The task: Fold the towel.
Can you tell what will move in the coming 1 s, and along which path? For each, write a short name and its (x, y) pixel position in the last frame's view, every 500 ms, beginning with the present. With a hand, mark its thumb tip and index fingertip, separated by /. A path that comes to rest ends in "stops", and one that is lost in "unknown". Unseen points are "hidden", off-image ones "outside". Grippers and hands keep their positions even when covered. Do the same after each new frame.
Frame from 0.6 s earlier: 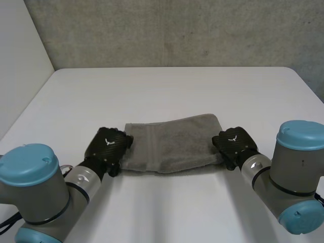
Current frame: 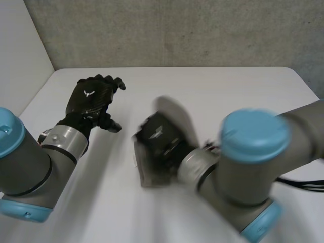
gray towel: (166, 145) (160, 157) (159, 158)
left robot hand: (119, 129)/(124, 88) (138, 154)/(144, 115) (140, 148)/(149, 99)
right robot hand: (147, 154)/(135, 138) (183, 155)/(167, 116) (188, 140)/(174, 100)

